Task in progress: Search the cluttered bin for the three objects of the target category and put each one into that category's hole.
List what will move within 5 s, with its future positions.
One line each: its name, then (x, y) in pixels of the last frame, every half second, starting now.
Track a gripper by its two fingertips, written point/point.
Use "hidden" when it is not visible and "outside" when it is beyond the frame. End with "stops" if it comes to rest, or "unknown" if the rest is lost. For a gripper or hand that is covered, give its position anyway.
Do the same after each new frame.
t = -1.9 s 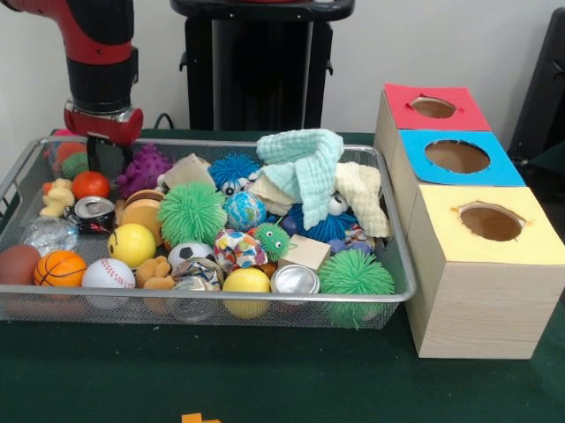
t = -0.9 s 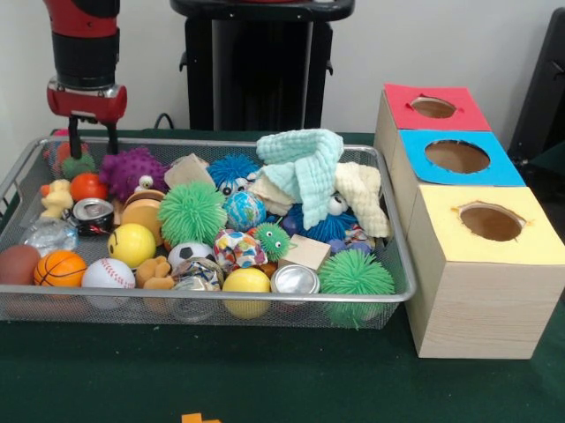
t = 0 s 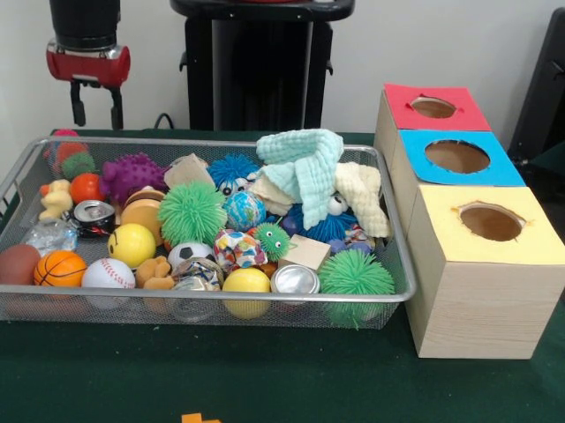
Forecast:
purple spiky toy: (133, 179) (133, 179) (133, 180) (128, 184) (123, 187) (118, 189) (125, 186) stops
gripper: (107, 128)/(79, 125) (121, 137)/(93, 135) (144, 152)/(117, 152) (138, 168)/(111, 168) (121, 190)/(93, 190) (114, 199)/(85, 199) (97, 205)/(67, 204) (88, 205)/(59, 204) (77, 208)/(48, 206) (42, 222)/(11, 219) (21, 237)/outside

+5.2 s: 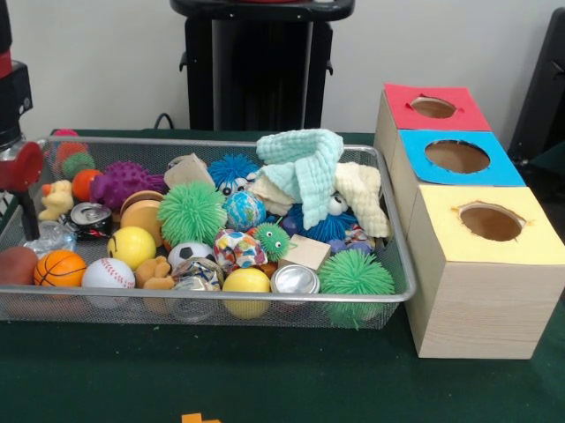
gripper: (19, 240)/outside (30, 230)/outside (30, 225)/outside (46, 227)/(13, 224) (113, 235)/(79, 235) (116, 230)/(83, 229) (74, 218)/(41, 216) (62, 213)/(30, 210) (80, 212)/(47, 210) (122, 208)/(91, 208) (145, 203)/(115, 204)

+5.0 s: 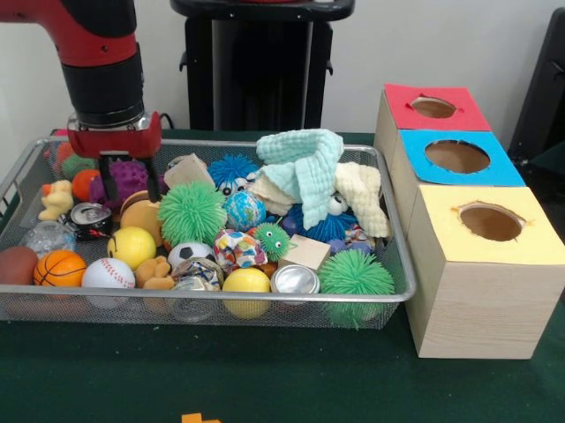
crumpled clear plastic bottle: (48, 241) (48, 241) (48, 241) (48, 241) (48, 241) (48, 241) (47, 240) (46, 240) (46, 240) (49, 240) (69, 242)
gripper: (146, 202)/(115, 203) (131, 200)/(101, 200) (108, 196)/(79, 195) (105, 197)/(75, 196) (98, 215)/(68, 214) (82, 238)/(51, 237) (72, 253)/(40, 252) (64, 255)/(33, 254) (59, 252)/(28, 251) (77, 256)/(45, 255) (103, 275)/(71, 276)

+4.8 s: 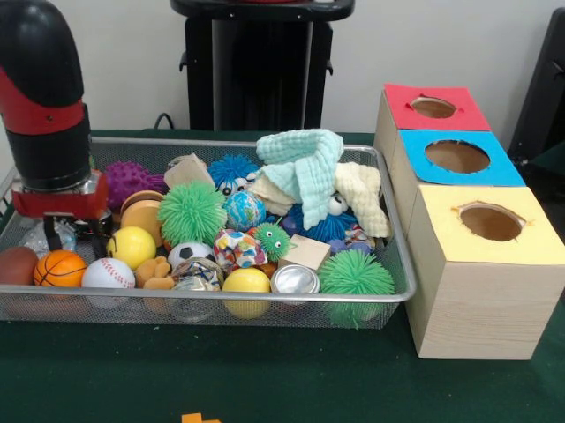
crumpled clear plastic bottle: (49, 240) (84, 244) (80, 240) (70, 236) (69, 236) (69, 235) (72, 233) (76, 229) (82, 224) stops
gripper: (84, 259)/(52, 259) (103, 276)/(71, 276) (95, 274)/(63, 274) (57, 269)/(57, 269) (55, 269)/(55, 269) (55, 269)/(52, 269) (68, 269)/(37, 269) (69, 267)/(37, 267) (88, 246)/(57, 247) (88, 244)/(57, 245) (87, 240)/(56, 240)

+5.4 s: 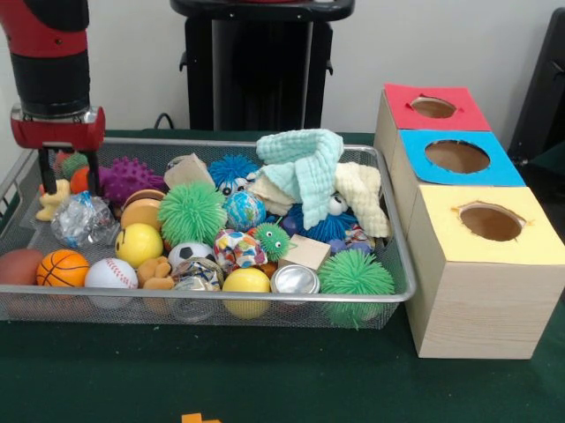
red-orange ball: (87, 183) (87, 183) (87, 183) (87, 183) (88, 183) (92, 183) (99, 181) (98, 181) stops
gripper: (85, 202)/(53, 202) (67, 175)/(34, 173) (63, 175)/(32, 174) (72, 180)/(42, 179) (85, 182)/(55, 182) (98, 187)/(69, 188) (111, 194)/(82, 195) (108, 195)/(80, 196) (94, 175)/(65, 175) (71, 153)/(41, 151) (80, 156)/(50, 154)

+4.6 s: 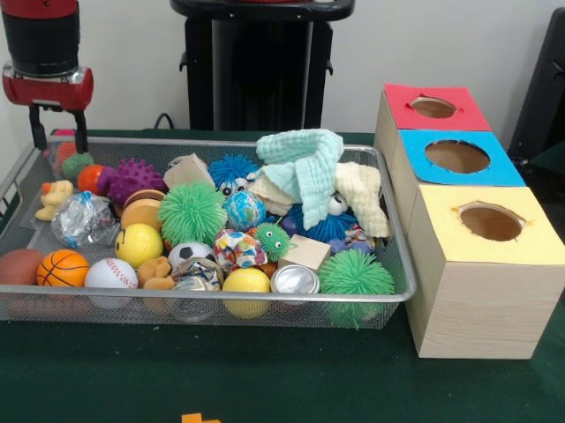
gripper: (71, 153)/(41, 151) (89, 157)/(60, 156) (115, 156)/(87, 156) (119, 154)/(91, 155) (128, 159)/(100, 159) (135, 175)/(106, 176) (129, 178)/(98, 179) (100, 192)/(69, 191) (63, 210)/(30, 208) (49, 244)/(17, 241) (48, 249)/(17, 246)

